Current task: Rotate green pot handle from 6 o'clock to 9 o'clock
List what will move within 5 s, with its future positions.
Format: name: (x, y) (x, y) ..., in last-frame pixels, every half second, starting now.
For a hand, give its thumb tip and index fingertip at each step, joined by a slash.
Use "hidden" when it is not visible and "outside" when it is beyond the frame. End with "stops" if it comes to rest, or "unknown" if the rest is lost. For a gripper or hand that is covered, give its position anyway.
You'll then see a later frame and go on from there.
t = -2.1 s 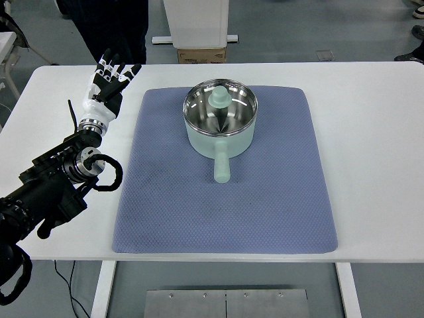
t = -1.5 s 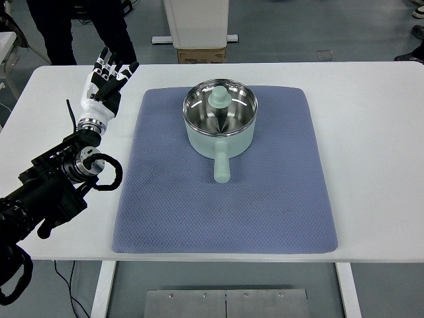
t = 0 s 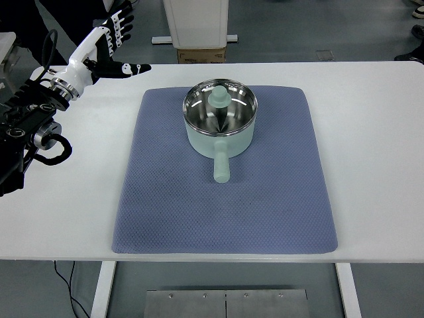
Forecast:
black and white robot hand: (150, 68)/(129, 2) (162, 78)/(167, 1) (175, 98)/(209, 39) (189, 118)/(250, 76) (189, 145)/(258, 118) (186, 173)/(258, 161) (189, 187)/(260, 184) (191, 191)/(258, 192) (190, 193)/(255, 198) (184, 196)/(248, 203) (175, 200)/(238, 208)

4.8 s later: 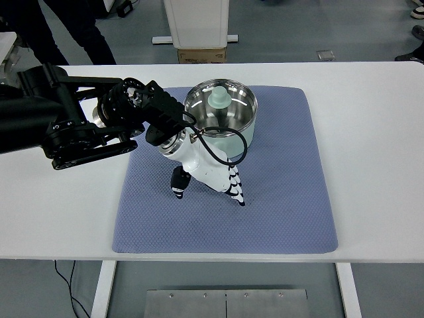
green pot with lid: (220, 123) (218, 123) (217, 122) (214, 121) (210, 120) (205, 118) (203, 116) stops
black and white robot hand: (180, 198)/(244, 205) (168, 199)/(231, 207) (156, 187)/(219, 194) (145, 183)/(207, 188) (130, 175)/(191, 177) (114, 166)/(176, 166) (106, 161)/(166, 156) (100, 157)/(160, 150) (115, 144)/(172, 124) (137, 124)/(191, 84) (160, 104)/(211, 43)

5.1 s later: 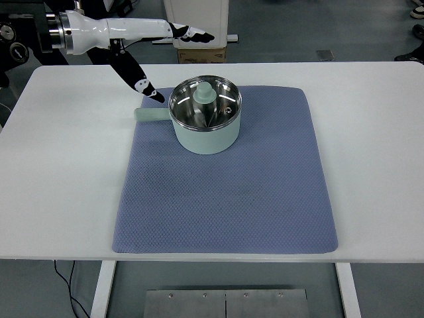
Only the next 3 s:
black and white robot hand: (164, 101)/(213, 38) (169, 22)/(138, 1) (135, 22)/(106, 0) (110, 24)/(75, 5) (122, 40)/(90, 34) (128, 50)/(97, 47) (131, 56)/(100, 50)

